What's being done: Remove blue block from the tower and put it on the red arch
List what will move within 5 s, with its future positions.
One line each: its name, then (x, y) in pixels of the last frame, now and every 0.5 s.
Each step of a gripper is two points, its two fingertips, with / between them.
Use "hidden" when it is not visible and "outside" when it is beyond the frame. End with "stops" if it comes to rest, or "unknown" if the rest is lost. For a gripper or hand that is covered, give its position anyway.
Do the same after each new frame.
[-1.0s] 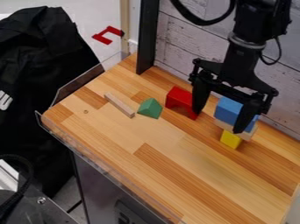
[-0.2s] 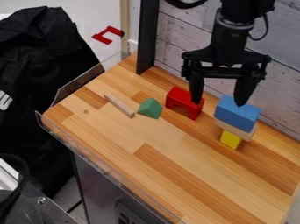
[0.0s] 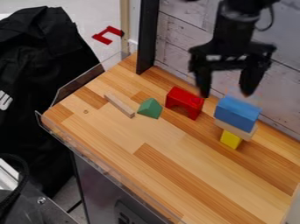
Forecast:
blue rectangular block: (237, 113) (237, 113) (237, 113) (237, 113) (237, 113) (232, 109) (224, 101) (212, 93) (180, 85) (181, 83) (186, 85)
black robot gripper: (204, 97)/(246, 96) (231, 97)/(262, 84) (239, 102)/(262, 88) (236, 112)/(255, 98) (230, 116)/(247, 102) (222, 114)/(238, 101) (215, 108)/(228, 96) (203, 102)/(214, 91) (172, 95)/(183, 84) (174, 91)/(184, 81) (179, 93)/(189, 83)

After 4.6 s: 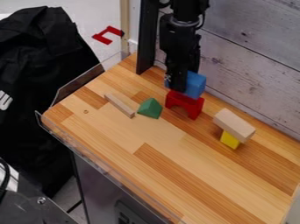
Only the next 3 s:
blue rectangular block: (186, 83) (186, 86) (187, 88) (188, 91) stops
black robot gripper: (178, 91)/(188, 80) (179, 94)/(189, 83) (179, 96)/(191, 84) (178, 99)/(193, 83) (180, 91)/(202, 76) (191, 107)/(228, 97) (202, 145)/(250, 144)

